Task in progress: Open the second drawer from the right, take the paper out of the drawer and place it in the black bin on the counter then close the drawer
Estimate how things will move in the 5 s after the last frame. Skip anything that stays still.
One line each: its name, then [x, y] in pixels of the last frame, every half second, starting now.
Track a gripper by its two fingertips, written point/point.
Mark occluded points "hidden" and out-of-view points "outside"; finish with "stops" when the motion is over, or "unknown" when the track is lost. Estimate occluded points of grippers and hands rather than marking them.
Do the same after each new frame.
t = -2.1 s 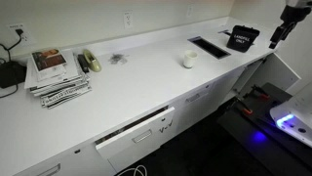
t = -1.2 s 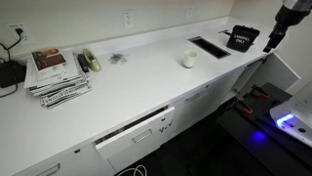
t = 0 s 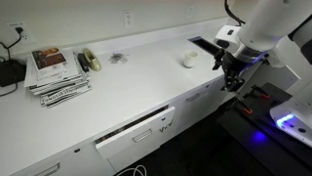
gripper: [214, 70]/[222, 89] [212, 71]/[220, 90] [197, 93]/[207, 114] [183, 118]/[192, 139] [166, 134]/[171, 153] [158, 138]/[162, 156] [157, 136]/[162, 153] [154, 134]/[159, 147] [153, 133]/[157, 142] [153, 132]/[157, 140] [153, 131]/[156, 138]

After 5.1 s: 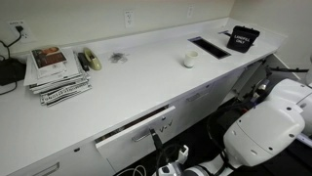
white-fronted wooden drawer: [135, 132] [135, 132] [135, 132] [135, 132] [135, 132] [135, 132] [135, 132] [137, 134] [142, 139] [147, 145] [148, 146]
crumpled white paper: hidden hidden hidden hidden hidden hidden hidden hidden [125, 147] [132, 163] [134, 166]
gripper: [152, 131]/[155, 138] [149, 128]/[152, 135] [149, 129]/[151, 133] [151, 132]/[151, 133] [148, 131]/[148, 133] [145, 129]/[145, 134] [145, 132]/[145, 133] [147, 136]/[147, 136] [156, 151]/[156, 152] [165, 167]/[165, 168] [169, 174]/outside

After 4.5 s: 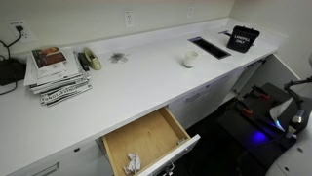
gripper: [165, 168]/[165, 169] outside outside outside [151, 174]/outside [148, 174]/outside [145, 147]/[156, 174] [136, 145]/[142, 170] [135, 148]/[140, 173] [134, 135]/[138, 156] [134, 139]/[139, 159]

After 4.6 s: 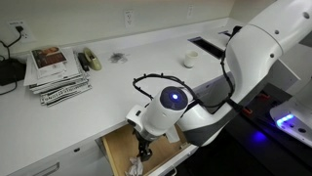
crumpled white paper: [135, 168] [131, 167] [128, 167] [126, 166] [124, 166] [123, 163] [126, 150] [137, 124] [157, 89] [180, 76] [188, 72]
gripper: [134, 134]/[139, 155] [134, 142]/[139, 161] [132, 148]/[138, 167] [130, 155]/[135, 170] [127, 162]/[129, 167] [128, 162]/[128, 163] [130, 152]/[131, 152] [141, 122]/[141, 123] [163, 91]/[163, 92] [186, 80]/[186, 80] [192, 78]/[192, 78]

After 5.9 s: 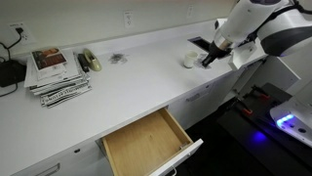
crumpled white paper: [202, 62] [221, 45] [241, 28] [256, 21] [260, 18] [263, 14] [256, 17] [246, 22] [243, 28] hidden hidden
gripper: [205, 65]/[204, 65] [225, 46]/[224, 46] [245, 30]/[244, 30] [261, 22]/[260, 22] [262, 22]/[261, 22] [267, 15]/[267, 15] [259, 18]/[258, 18] [248, 23]/[248, 23] [248, 26]/[245, 26] [254, 27]/[244, 27] [264, 22]/[251, 23]

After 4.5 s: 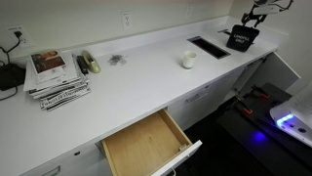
gripper: [255, 26]/[244, 27] [264, 21]/[252, 23] [259, 23]/[249, 29] [238, 30]/[232, 39] [226, 37]/[225, 50] [226, 38]/[225, 51] [209, 43]/[214, 56] [186, 63]/[198, 77] [176, 92]/[197, 106] [175, 106]/[199, 119] [177, 123]/[201, 130]

